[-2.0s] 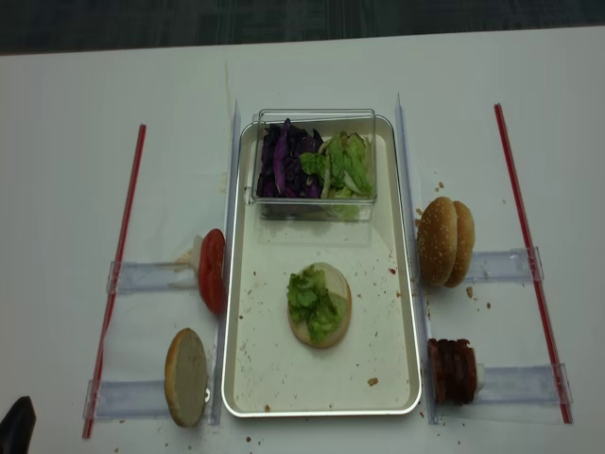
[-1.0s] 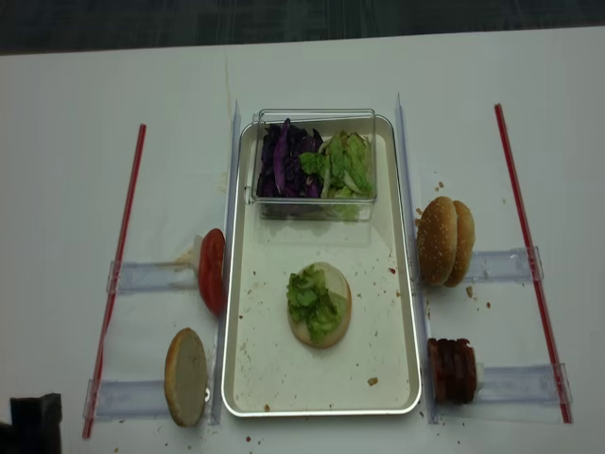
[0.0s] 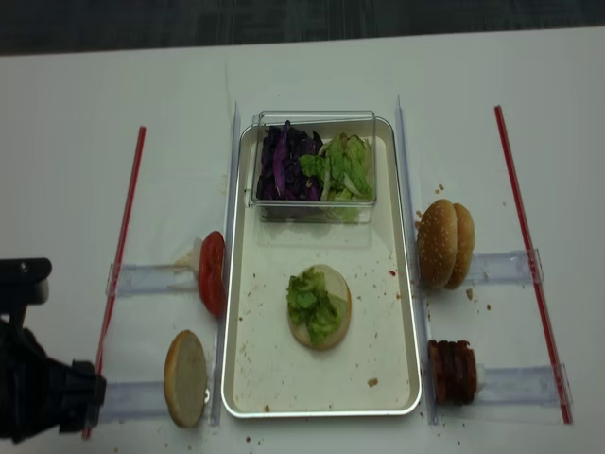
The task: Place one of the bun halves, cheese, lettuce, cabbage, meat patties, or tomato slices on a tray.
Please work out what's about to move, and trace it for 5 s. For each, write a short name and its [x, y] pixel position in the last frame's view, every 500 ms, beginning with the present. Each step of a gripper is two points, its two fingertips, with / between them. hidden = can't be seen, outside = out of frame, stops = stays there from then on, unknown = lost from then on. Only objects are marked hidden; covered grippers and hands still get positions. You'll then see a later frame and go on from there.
black robot gripper: [24, 435]/[93, 426] [40, 323]/[106, 320] [58, 273]/[121, 270] [140, 242]/[201, 246] [185, 246]/[244, 257] [204, 259]/[261, 270] [207, 264]/[263, 275] [206, 267]/[261, 278] [213, 270]/[246, 277] [220, 271]/[233, 274] [221, 270]/[229, 272]

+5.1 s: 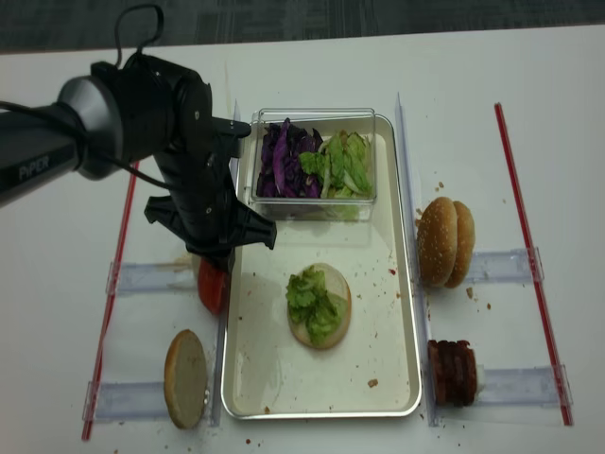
red tomato slices: [216, 269] [218, 253] [269, 256] [306, 262] [310, 275] [314, 287] [316, 297] [314, 298] [309, 304] stops
black robot gripper: [221, 270]/[229, 271] [221, 251]/[229, 253] [271, 254]/[278, 251] [308, 260]/[315, 254] [312, 271]/[318, 265] [315, 283]/[322, 276] [318, 292]/[325, 284] [314, 292]/[328, 284] [294, 294]/[334, 286] [289, 292]/[329, 284] [279, 268]/[323, 260]

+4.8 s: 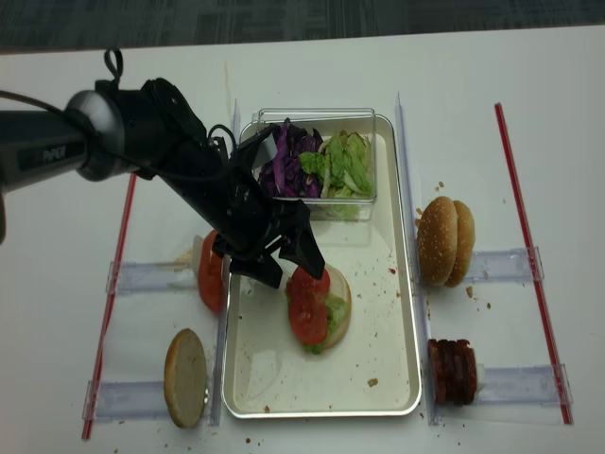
black robot gripper: [278, 288]/[320, 278] [282, 238]/[326, 233] [268, 202]/[317, 205] [197, 212]/[252, 224] [128, 221]/[189, 236] [66, 228]/[130, 231] [28, 303]/[99, 299] [12, 421]/[83, 414] [2, 410]/[62, 405] [0, 401]/[44, 397] [0, 406]/[34, 402]

